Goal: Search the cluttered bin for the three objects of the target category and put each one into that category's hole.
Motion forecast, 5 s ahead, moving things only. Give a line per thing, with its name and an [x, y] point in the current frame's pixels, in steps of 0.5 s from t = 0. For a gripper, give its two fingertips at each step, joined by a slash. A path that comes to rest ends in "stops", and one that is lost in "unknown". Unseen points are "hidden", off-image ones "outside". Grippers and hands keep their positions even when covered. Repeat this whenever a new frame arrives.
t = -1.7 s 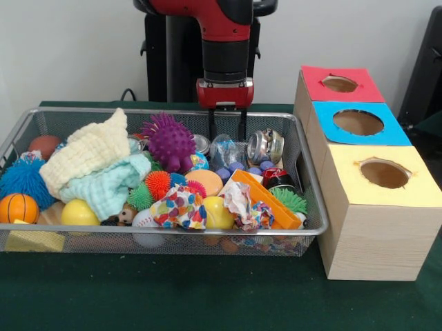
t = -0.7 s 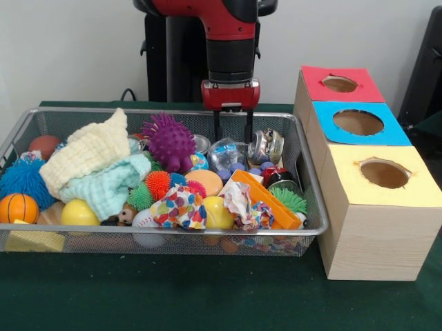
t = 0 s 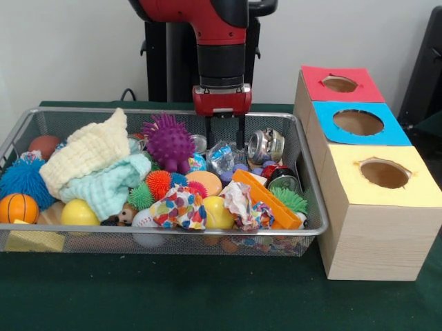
crushed clear plastic bottle: [222, 159] [227, 160] [225, 160] [222, 160] [221, 161] [219, 165] [220, 168] stops
gripper: [234, 148]/[212, 149] [224, 149]/[224, 149] [225, 149]/[225, 149] [235, 151]/[214, 152] [235, 151]/[214, 153] [231, 156]/[209, 156] [228, 156]/[213, 156] [218, 158]/[218, 158] [218, 157]/[218, 157] [215, 152]/[215, 152] [206, 148]/[205, 148]

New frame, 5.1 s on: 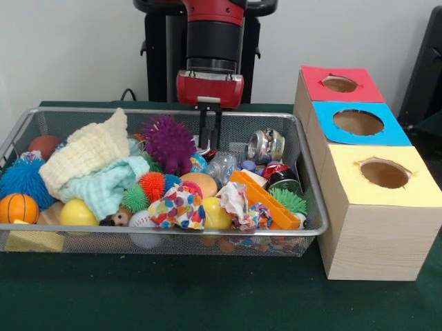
gripper: [207, 148]/[203, 147] [217, 149]/[192, 147] [226, 150]/[201, 149] [243, 156]/[218, 156] [258, 169]/[235, 170] [246, 173]/[224, 173] [230, 167]/[208, 168] stops

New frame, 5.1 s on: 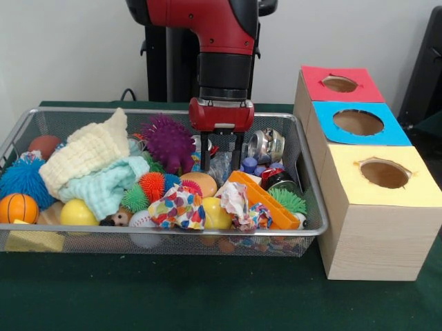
crushed clear plastic bottle: [220, 168] [221, 168] [221, 170] [221, 170] [220, 164] [213, 146] [217, 124] [237, 92] [276, 76] [314, 66] [329, 59]
gripper: [229, 169]/[207, 170] [231, 167]/[209, 168] [227, 167]/[216, 168] [222, 167]/[219, 167] [220, 160]/[217, 160] [213, 140]/[209, 141] [214, 118]/[210, 117] [237, 82]/[233, 82] [278, 65]/[273, 65] [314, 54]/[310, 54] [331, 44]/[326, 43]

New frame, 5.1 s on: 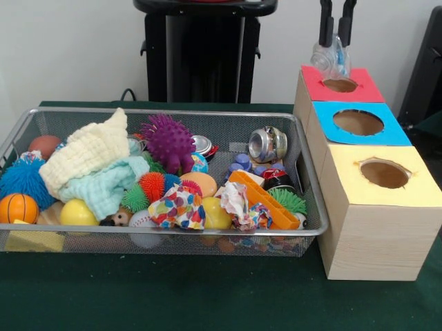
crushed clear plastic bottle: [331, 58] [334, 73] [338, 89] [344, 106] [351, 120] [354, 123] [352, 115] [345, 106] [338, 109] [341, 111] [355, 112]
gripper: [334, 45]/[330, 45] [336, 60]/[332, 59] [340, 78]/[336, 78] [345, 93]/[341, 93] [353, 109]/[349, 109] [354, 112]/[351, 112] [351, 103]/[348, 103] [346, 94]/[342, 94] [335, 100]/[331, 100] [342, 102]/[338, 102] [355, 103]/[352, 103]

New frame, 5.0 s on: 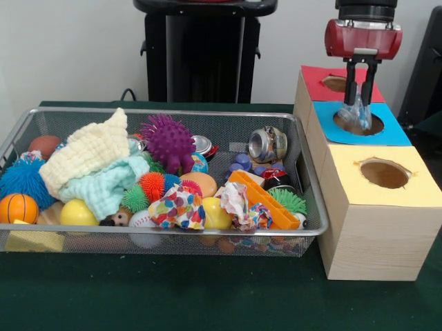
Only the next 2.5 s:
gripper: [355, 103]/[352, 103] [349, 110]/[346, 109] [356, 114]/[331, 113] [352, 117]/[327, 115] [351, 90]/[326, 88] [339, 69]/[313, 65]

